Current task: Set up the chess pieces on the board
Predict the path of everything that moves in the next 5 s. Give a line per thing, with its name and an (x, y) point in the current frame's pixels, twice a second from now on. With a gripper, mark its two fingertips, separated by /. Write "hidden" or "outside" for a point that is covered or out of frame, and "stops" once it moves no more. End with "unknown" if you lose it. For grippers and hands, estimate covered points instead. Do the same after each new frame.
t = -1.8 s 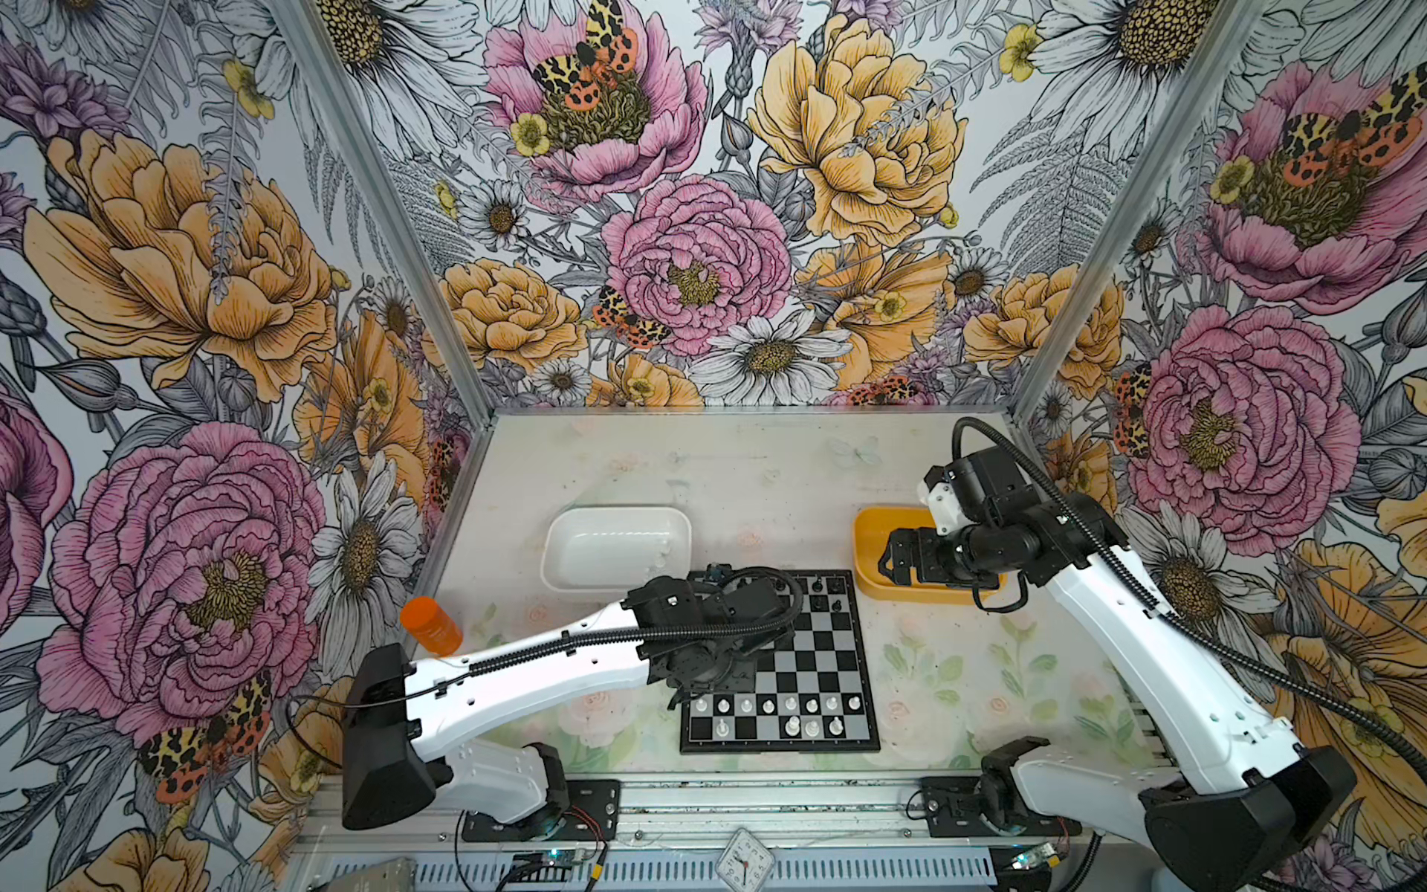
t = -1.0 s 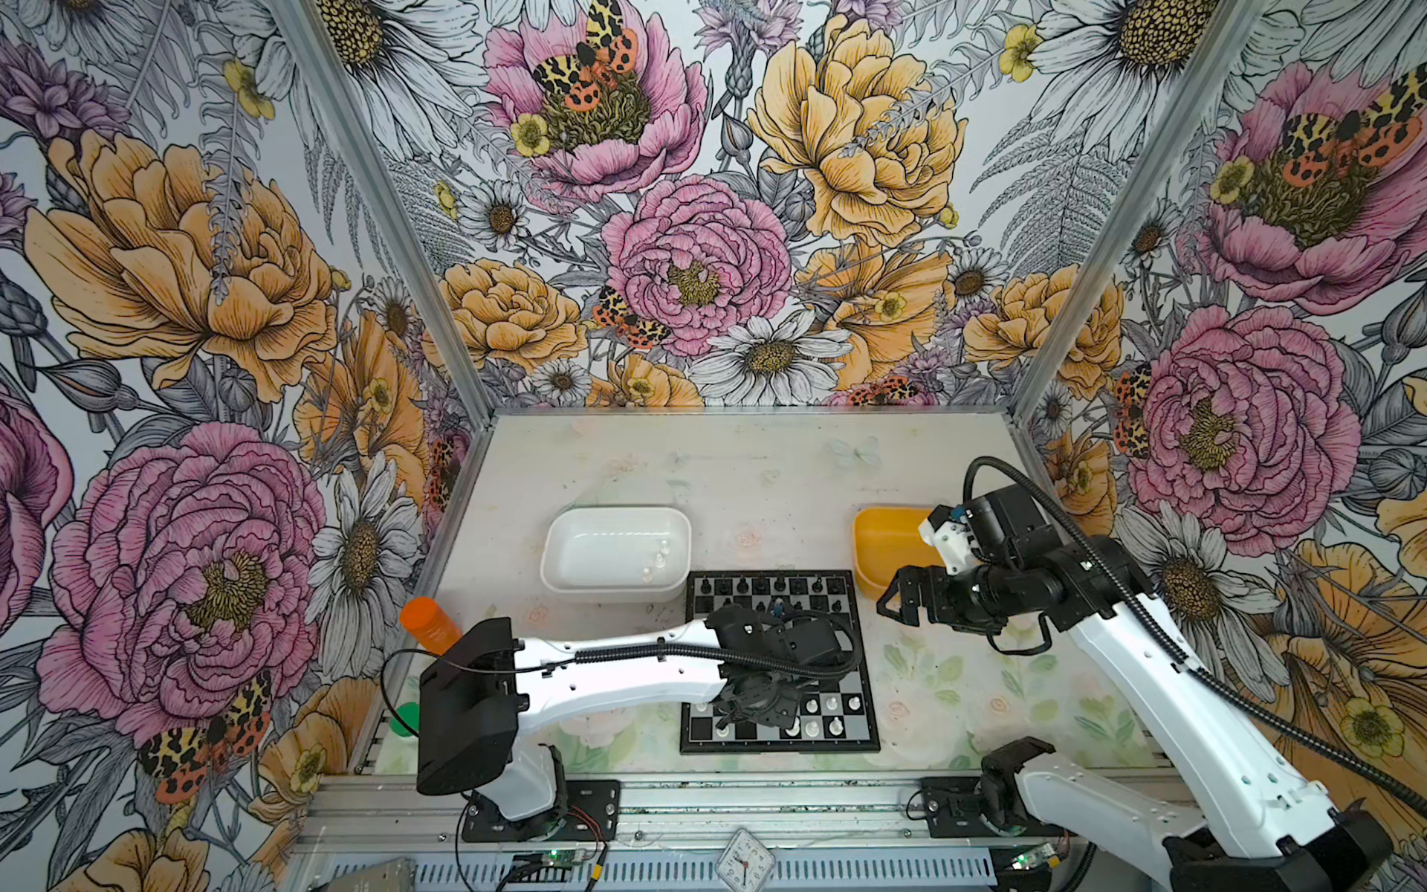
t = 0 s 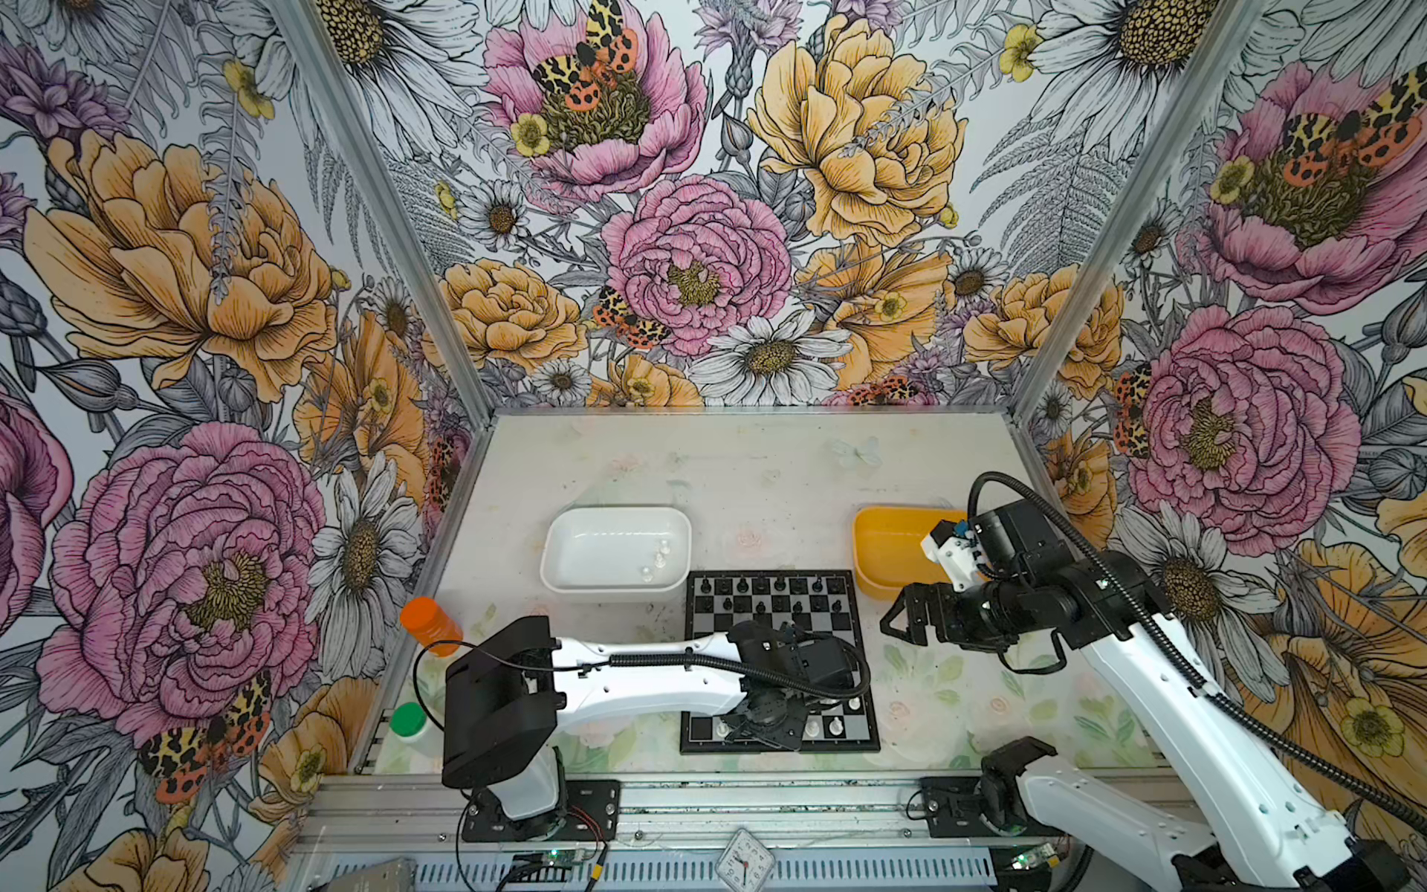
left gripper: (725, 738)/(734, 734) (729, 738)/(738, 734) (729, 736)/(742, 729) (690, 681)/(704, 674) (652, 626)/(665, 619) (639, 572)/(652, 566) (654, 540)/(668, 536) stops
right gripper: (881, 624)/(890, 636) (883, 624)/(892, 636) (885, 627)/(894, 638) (872, 599)/(883, 611) (859, 572)/(872, 585) (837, 530)/(848, 542) (811, 488)/(820, 497) (808, 482)/(817, 491) (811, 484)/(820, 493) (819, 489)/(828, 498) (823, 491)/(830, 500)

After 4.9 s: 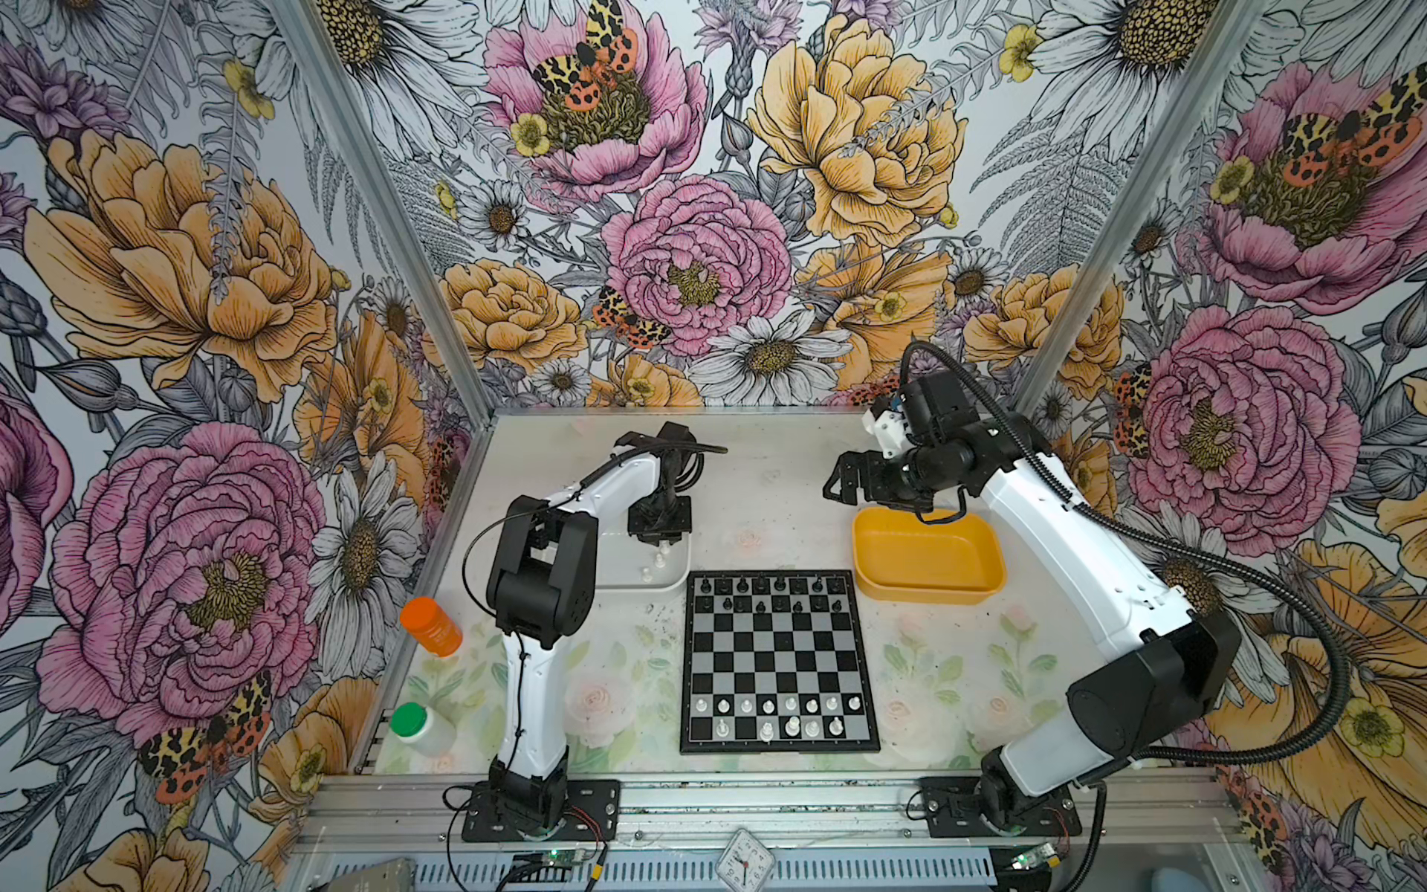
left gripper: (656, 544)/(671, 542) (657, 546)/(670, 544) (658, 548)/(669, 546) (658, 543)/(667, 541) (654, 540)/(663, 538) (648, 527)/(657, 525) (650, 522)/(659, 520) (705, 561)/(714, 559) (759, 631)/(768, 630) (806, 704)/(815, 705) (828, 750)/(837, 756)
right gripper: (823, 491)/(830, 500) (824, 491)/(831, 500) (825, 491)/(832, 500) (825, 491)/(832, 500) (825, 491)/(832, 500) (818, 491)/(826, 500) (818, 491)/(825, 500) (866, 521)/(877, 532) (922, 577)/(933, 591) (962, 619)/(973, 636) (966, 629)/(977, 647)

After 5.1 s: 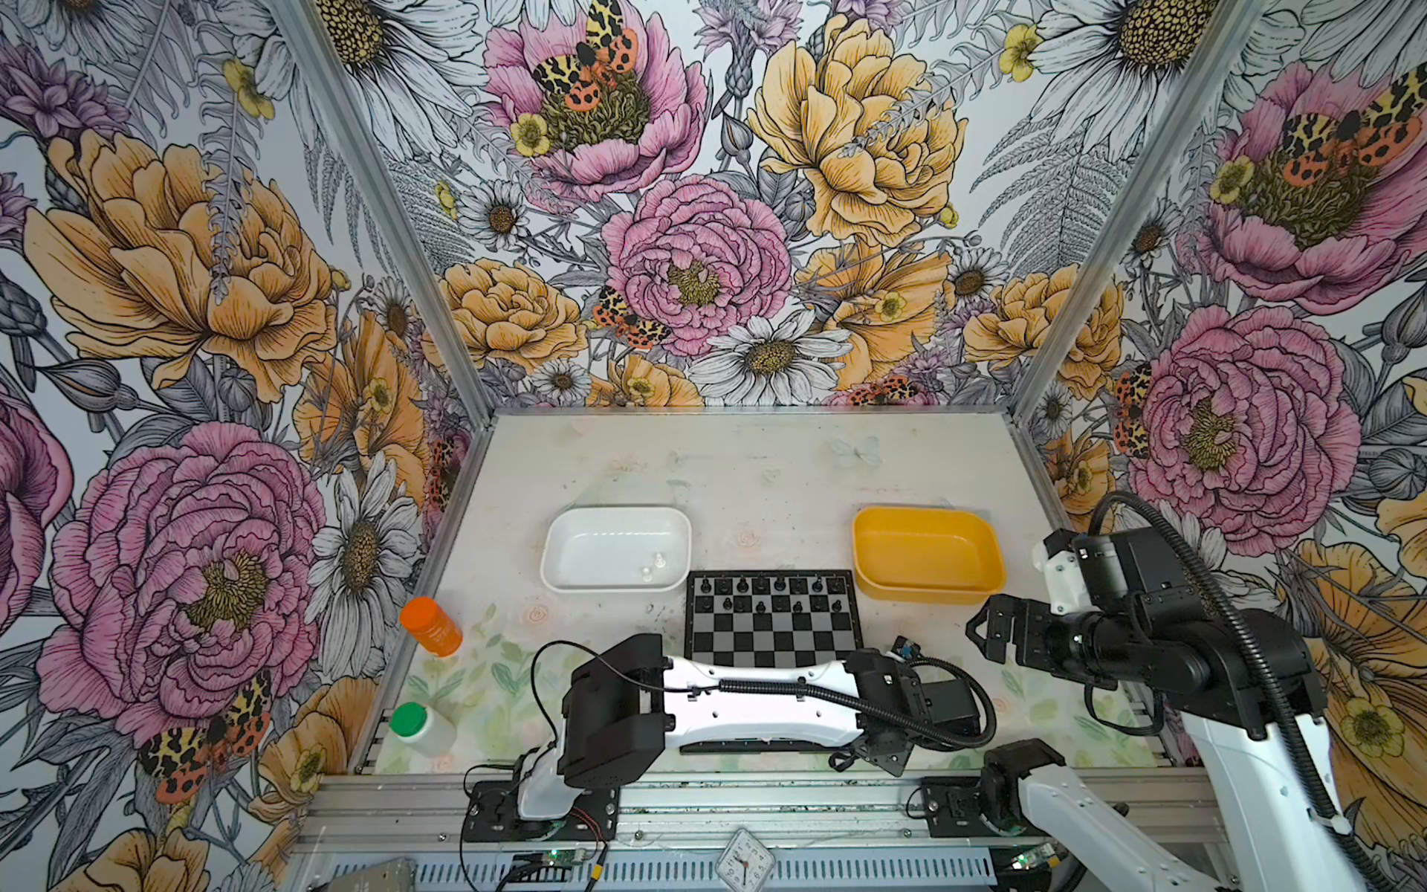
left gripper: (832, 758)/(841, 765) (834, 749)/(843, 754) (832, 733)/(841, 740) (838, 736)/(847, 743) (838, 736)/(847, 742) (838, 734)/(847, 740) (838, 725)/(849, 733) (833, 712)/(844, 720) (784, 664)/(798, 667) (668, 560)/(681, 553) (609, 513)/(625, 507)
right gripper: (966, 631)/(977, 649) (963, 629)/(977, 647) (961, 622)/(972, 640) (961, 623)/(973, 640) (961, 624)/(974, 642) (959, 624)/(972, 642) (959, 624)/(972, 642) (958, 624)/(971, 642) (944, 608)/(957, 625) (887, 535)/(900, 546) (798, 450)/(808, 459)

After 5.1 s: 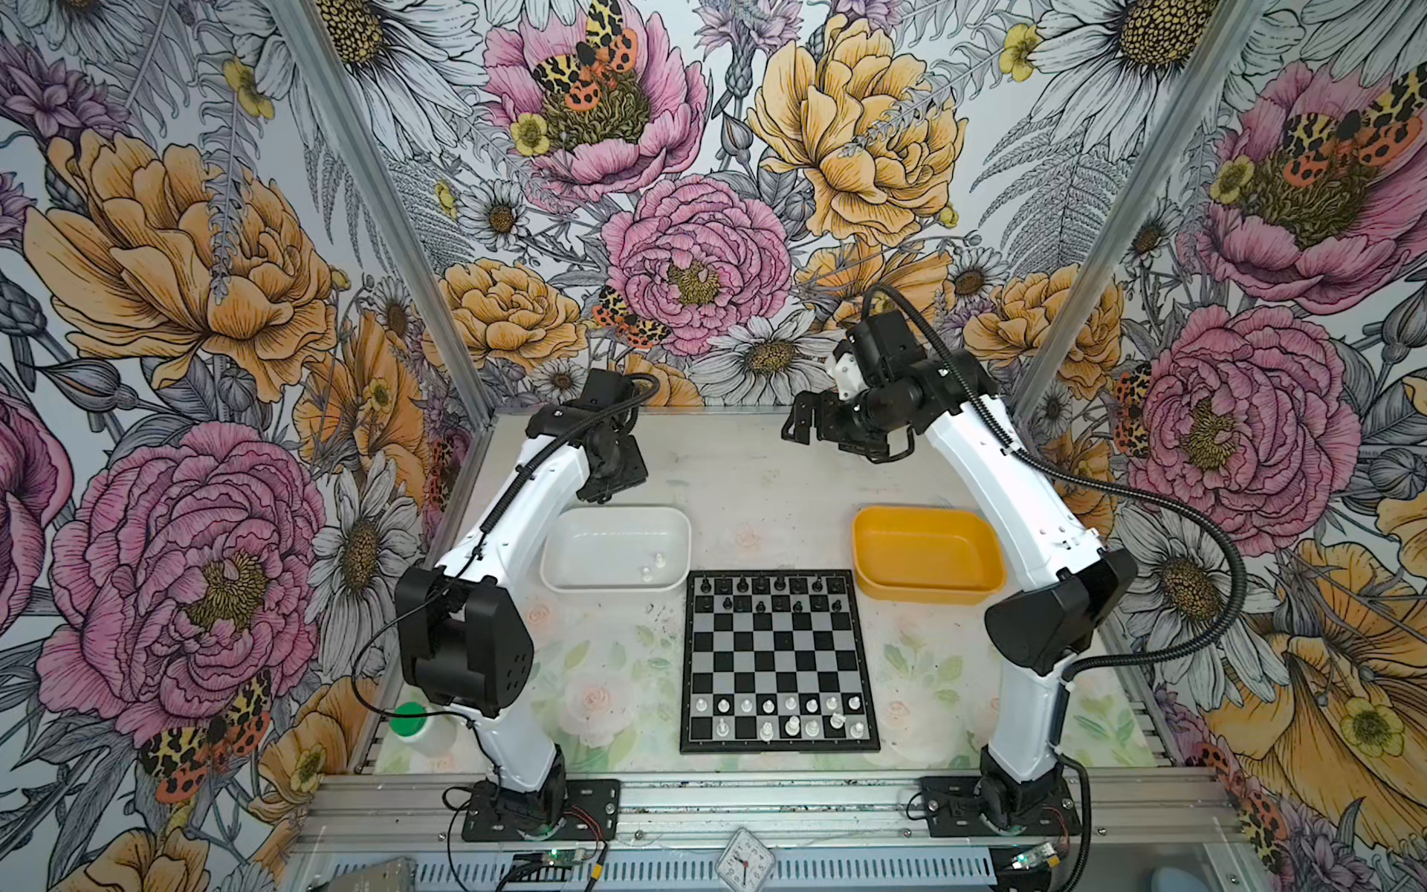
left gripper: (598, 504)/(613, 497) (591, 508)/(606, 502) (647, 551)/(662, 544) (651, 554)/(667, 547) (651, 558)/(667, 552) (651, 562)/(666, 555) (652, 561)/(663, 555) (653, 560)/(662, 555) (653, 551)/(662, 547) (651, 536)/(660, 533) (660, 600)/(669, 598)
right gripper: (780, 433)/(789, 442) (771, 435)/(780, 444) (776, 457)/(785, 464) (790, 465)/(797, 474) (795, 468)/(801, 477) (799, 470)/(806, 479) (802, 474)/(808, 483) (805, 478)/(812, 487) (810, 485)/(818, 494) (815, 493)/(824, 504) (840, 527)/(851, 540)

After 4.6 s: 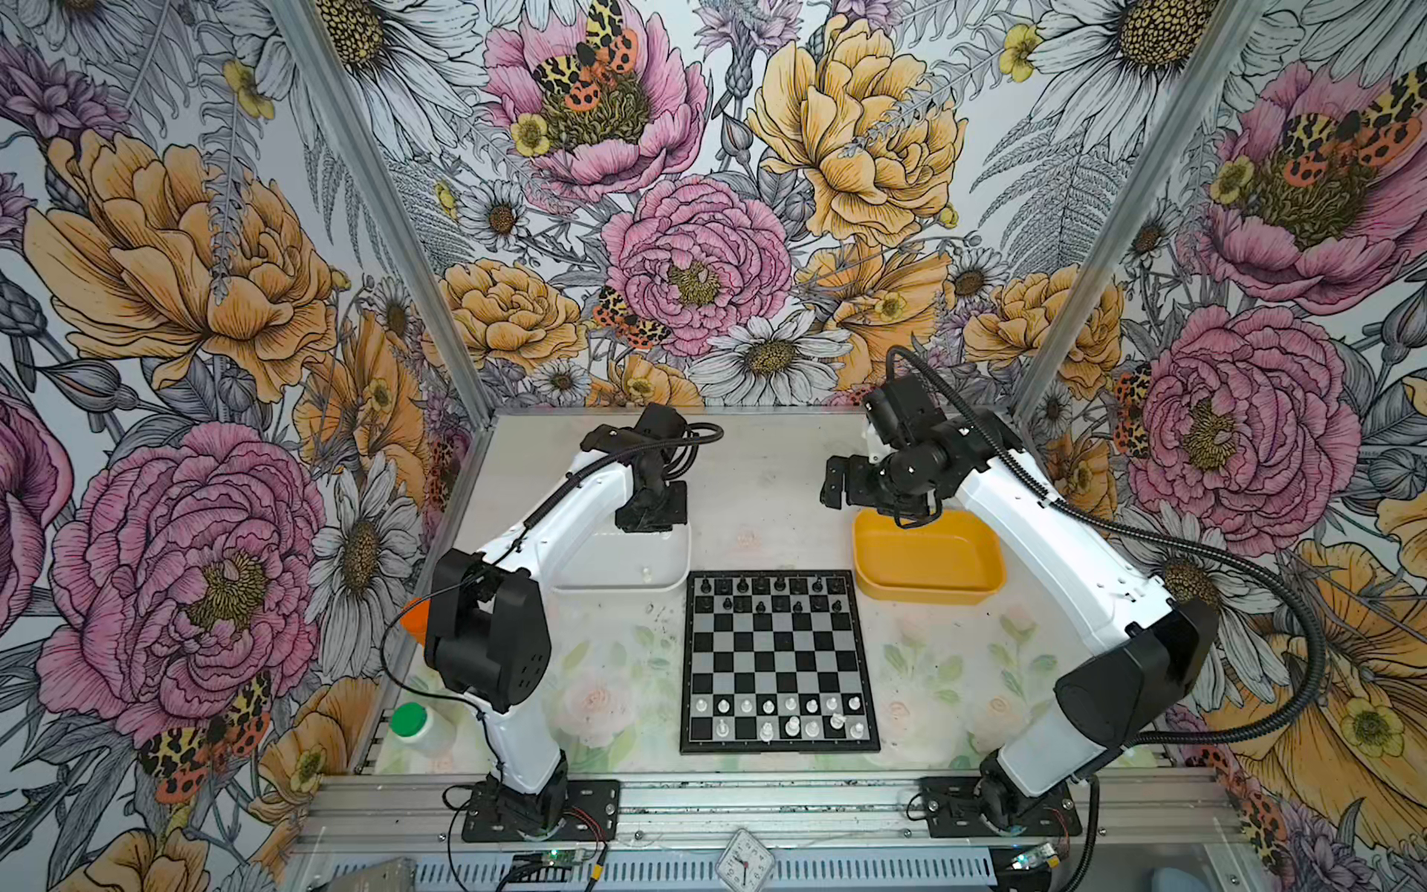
left gripper: (651, 533)/(660, 531) (663, 625)/(672, 622) (676, 716)/(685, 714) (690, 757)/(699, 754) (704, 768)/(713, 765) (717, 769)/(726, 767) (713, 766)/(722, 764) (713, 760)/(722, 758) (713, 758)/(722, 756) (713, 755)/(724, 753) (710, 745)/(723, 741)
right gripper: (821, 497)/(830, 508) (847, 538)/(858, 551) (874, 579)/(887, 594) (888, 598)/(902, 614) (895, 606)/(908, 622) stops

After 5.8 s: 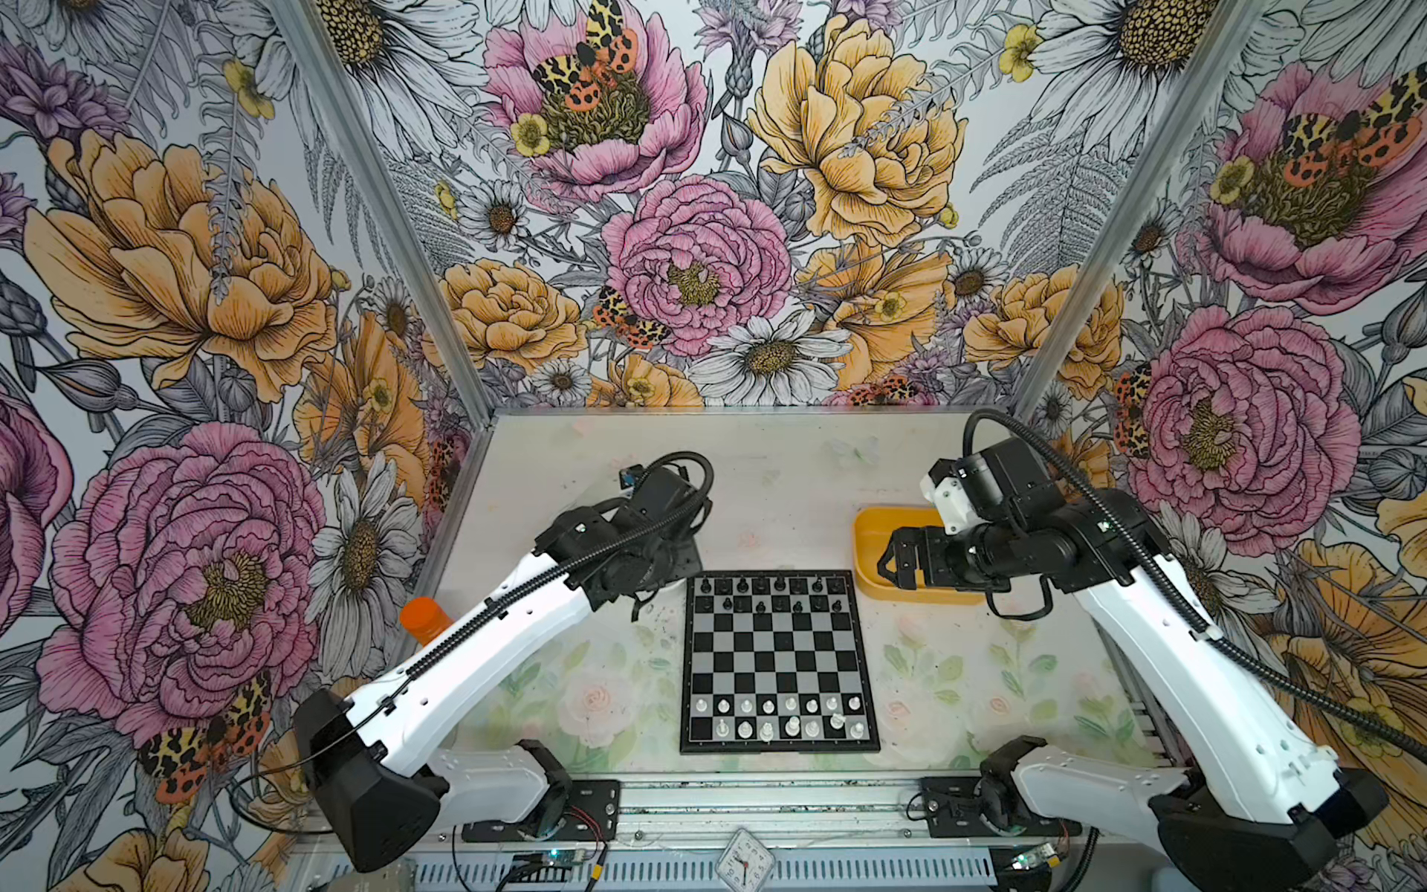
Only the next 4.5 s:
left gripper: (631, 620)/(642, 611) (564, 546)/(578, 540) (540, 535)/(555, 529) (547, 539)/(563, 533) (561, 553)/(576, 547) (612, 567)/(628, 562) (621, 569)/(638, 564) (630, 571)/(647, 567) stops
right gripper: (876, 566)/(887, 582) (821, 506)/(832, 517) (776, 464)/(785, 473) (778, 460)/(787, 469) (780, 465)/(789, 474) (781, 460)/(788, 469) (788, 463)/(795, 471) (795, 466)/(801, 473) stops

